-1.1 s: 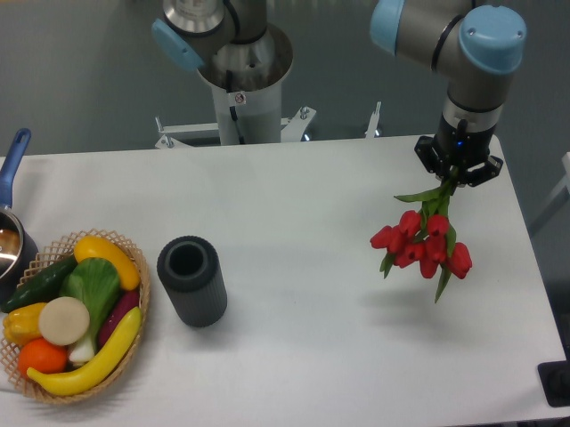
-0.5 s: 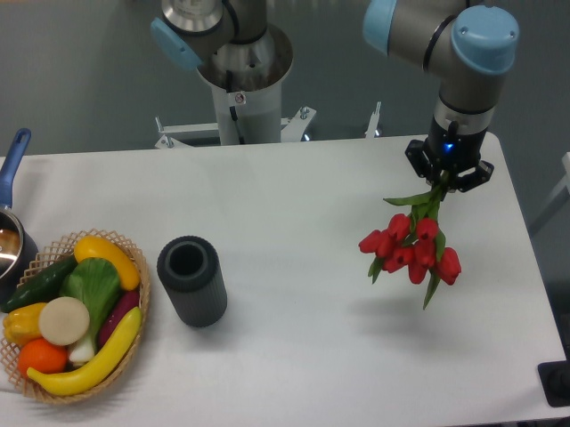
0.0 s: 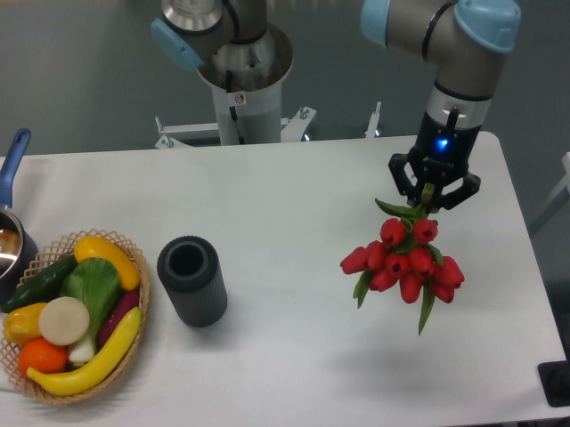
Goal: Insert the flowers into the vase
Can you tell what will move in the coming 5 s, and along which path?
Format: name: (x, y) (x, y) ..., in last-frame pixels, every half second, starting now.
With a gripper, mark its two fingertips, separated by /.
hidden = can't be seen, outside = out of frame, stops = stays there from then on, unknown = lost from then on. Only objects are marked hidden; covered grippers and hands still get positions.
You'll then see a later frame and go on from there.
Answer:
red tulip bouquet: (405, 256) (372, 262) (309, 245) (239, 217) (175, 202) (133, 214) (129, 228) (132, 235) (140, 245) (164, 266) (169, 263)
gripper: (415, 221)/(415, 221) (372, 239)/(372, 239) (306, 254)/(306, 254) (247, 233)/(247, 233) (191, 233)/(191, 233) (153, 239)/(153, 239) (155, 248)/(155, 248) (157, 252)/(156, 251) (169, 264)/(168, 261) (190, 278)/(172, 250) (206, 279)/(176, 235)

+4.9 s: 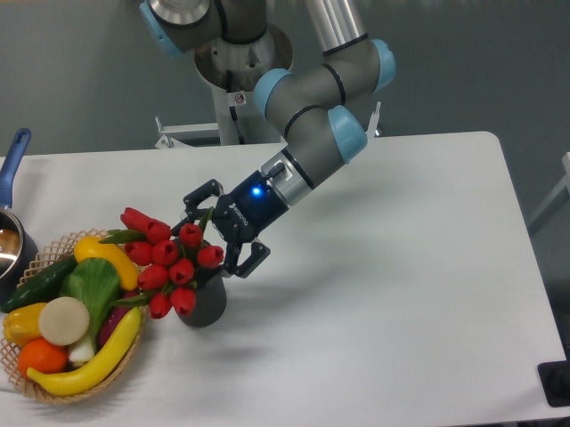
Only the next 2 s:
gripper: (205, 279)/(175, 236) (236, 265)/(200, 223) (326, 236)/(276, 203) (401, 229)/(347, 210) (441, 209)/(388, 201)

